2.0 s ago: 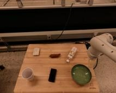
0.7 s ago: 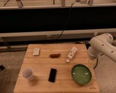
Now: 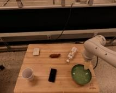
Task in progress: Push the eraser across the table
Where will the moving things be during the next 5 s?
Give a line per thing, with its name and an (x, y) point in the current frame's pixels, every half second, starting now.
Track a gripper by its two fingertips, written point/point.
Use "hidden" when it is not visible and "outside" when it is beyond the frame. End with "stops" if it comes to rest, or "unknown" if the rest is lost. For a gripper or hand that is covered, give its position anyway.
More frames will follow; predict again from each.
robot's right gripper: (86, 69)/(82, 56) (84, 71)/(79, 57) (80, 72)/(74, 58) (77, 73)/(70, 60) (75, 74)/(68, 61) (73, 74)/(66, 62) (73, 76)/(65, 64) (72, 76)/(65, 65) (72, 77)/(64, 66) (72, 78)/(64, 67) (72, 78)/(63, 67)

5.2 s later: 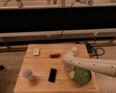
black eraser: (53, 75) (53, 75) (53, 75) (53, 75) (53, 75) (53, 75) (52, 75) (52, 75) (52, 75) (50, 76) (49, 76)
green bowl: (81, 75) (82, 75) (82, 76) (83, 79) (85, 80) stops
robot's right gripper: (72, 79)/(63, 68) (70, 78)/(64, 70) (71, 79)/(63, 71) (67, 77)/(64, 75) (63, 76)/(63, 75) (61, 76)/(61, 76) (60, 76)/(59, 76) (59, 76)/(58, 76) (58, 76)/(57, 76) (57, 76)/(56, 76) (55, 76)/(54, 76)

